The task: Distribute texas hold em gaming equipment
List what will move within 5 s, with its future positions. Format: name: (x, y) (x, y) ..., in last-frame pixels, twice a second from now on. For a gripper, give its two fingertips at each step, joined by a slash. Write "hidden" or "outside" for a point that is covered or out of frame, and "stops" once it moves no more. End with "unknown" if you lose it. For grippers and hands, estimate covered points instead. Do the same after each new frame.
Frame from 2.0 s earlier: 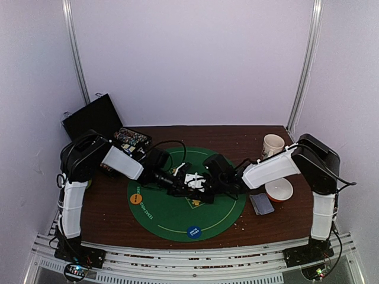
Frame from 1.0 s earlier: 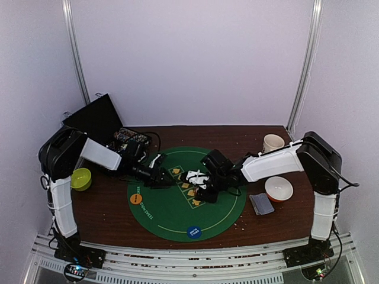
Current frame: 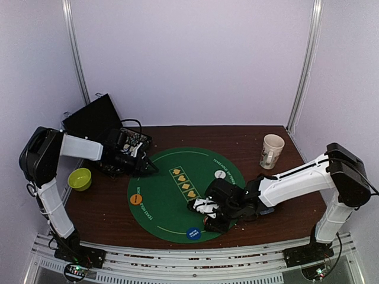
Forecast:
robot's left gripper: (151, 174)/(158, 171) (150, 173)/(156, 170) (145, 167)/(153, 165) (103, 151)/(118, 155) (104, 167)/(114, 173) (105, 164)/(115, 170) (100, 159)/(114, 167) (101, 162)/(112, 169) stops
robot's right gripper: (206, 230)/(209, 221) (205, 231)/(210, 221) (207, 234)/(217, 211) (203, 207)/(215, 180) (211, 213)/(221, 186) (212, 214)/(221, 187) (211, 217)/(221, 190) stops

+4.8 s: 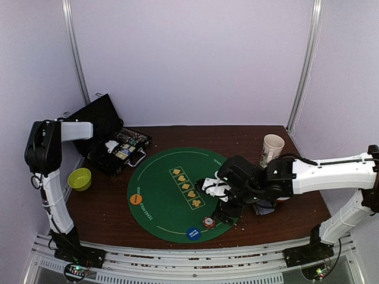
red poker chip stack: hidden hidden hidden hidden (161, 179) (165, 190) (165, 195) stops
red poker chip: hidden hidden hidden hidden (164, 179) (168, 190) hidden hidden hidden hidden hidden
dark blue-green poker chips: hidden hidden hidden hidden (158, 178) (162, 189) hidden hidden hidden hidden hidden
robot's left gripper: (103, 165)/(114, 171) (102, 165)/(112, 170) (103, 165)/(112, 170) (100, 149)/(111, 152) (157, 182)/(164, 179) (166, 196)/(169, 187) (167, 199)/(170, 189) stops
robot's right gripper: (211, 218)/(221, 192) (211, 219)/(220, 193) (211, 219)/(220, 192) (208, 215)/(217, 188) (189, 188)/(203, 161) (173, 198)/(179, 175) (165, 203)/(167, 183) (166, 200)/(166, 188) (168, 202)/(169, 189) (168, 201)/(169, 193) (168, 203)/(168, 194)

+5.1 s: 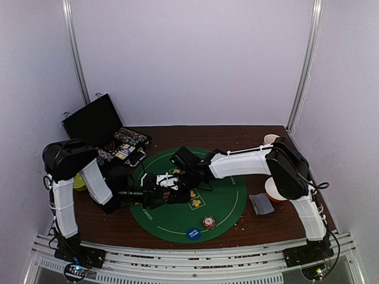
red poker chip stack: (166, 195) (166, 195) (166, 195) (164, 194) (163, 193) (164, 193) (167, 193) (170, 193) (172, 193) (172, 193) (157, 199)
dark blue-green poker chips: hidden hidden hidden hidden hidden hidden hidden hidden (172, 190) (172, 190) (157, 196)
robot's left gripper: (168, 199)/(170, 190) (166, 198)/(170, 188) (165, 199)/(170, 189) (165, 198)/(169, 186) (165, 198)/(169, 185) (164, 197)/(168, 185) (162, 197)/(167, 186) (160, 195)/(166, 186) (152, 188)/(163, 184) (130, 180)/(142, 175) (119, 175)/(132, 171)
robot's right gripper: (169, 203)/(169, 194) (168, 202)/(169, 194) (167, 202)/(168, 193) (165, 201)/(165, 192) (164, 200)/(165, 191) (164, 200)/(165, 191) (170, 201)/(171, 192) (173, 201)/(174, 193) (174, 201)/(176, 193) (174, 202)/(175, 194) (161, 207)/(162, 198)

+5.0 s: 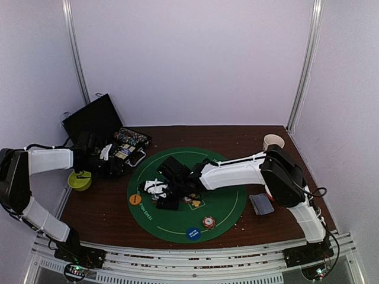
red poker chip stack: (156, 200) (140, 209) (139, 210) stops
dark blue-green poker chips: (155, 197) (139, 206) (139, 207) (139, 208) (139, 208) (139, 208) (139, 208) (139, 208) hidden (139, 208) (139, 208)
robot's left gripper: (118, 175)/(131, 172) (116, 174)/(129, 171) (115, 175)/(129, 172) (115, 175)/(128, 172) (115, 173)/(128, 170) (114, 173)/(128, 170) (114, 172)/(127, 169) (113, 170)/(127, 168) (110, 169)/(125, 167) (131, 185)/(151, 191) (130, 198)/(151, 204)
robot's right gripper: (158, 208)/(159, 199) (143, 217)/(144, 208) (139, 219)/(140, 210) (139, 219)/(141, 210) (139, 219)/(141, 208) (138, 220)/(141, 203) (137, 221)/(141, 198) (136, 222)/(139, 199) (135, 208)/(140, 182) (188, 180)/(206, 162) (189, 188)/(207, 173)

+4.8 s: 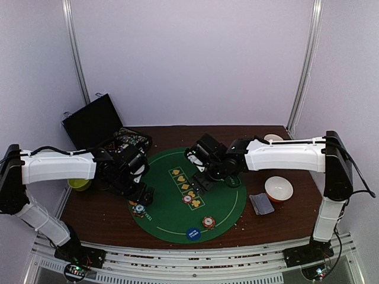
red poker chip: (187, 199) (187, 199) hidden hidden (155, 192) (151, 192) (150, 191) (149, 191) (149, 191) (149, 191) hidden
robot's left gripper: (130, 194)/(152, 201) (130, 204)/(150, 210) (131, 208)/(149, 214) (134, 210)/(145, 214) (133, 209)/(144, 214) (132, 208)/(143, 213) (133, 206)/(141, 210) (139, 181)/(147, 184) (145, 187)/(153, 190) (146, 187)/(154, 191) (145, 187)/(156, 194)
robot's right gripper: (194, 186)/(212, 170) (186, 199)/(200, 188) (183, 203)/(193, 196) (179, 204)/(184, 200) (158, 198)/(163, 194) (150, 194)/(155, 191) (164, 185)/(170, 182) (185, 170)/(192, 169) (199, 166)/(206, 164) stops

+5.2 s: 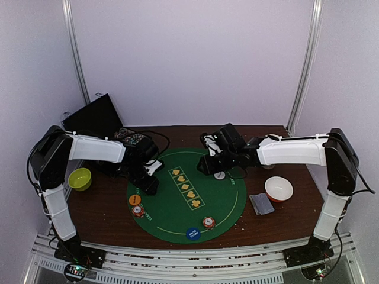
robot's left gripper: (145, 188)/(155, 194) (146, 188)/(152, 192) (133, 182)/(140, 185) (125, 169)/(140, 175) (121, 133)/(140, 140) (113, 150)/(132, 157) (109, 152)/(128, 159) (117, 142)/(135, 148) (119, 130)/(138, 136) stops
robot's right gripper: (198, 168)/(206, 166) (198, 169)/(205, 167) (198, 169)/(206, 167) (200, 166)/(210, 163) (222, 143)/(245, 132) (244, 171)/(268, 160) (244, 198)/(266, 190) (238, 201)/(260, 191) (240, 206)/(263, 199) (254, 217)/(278, 211) (256, 211)/(279, 207)

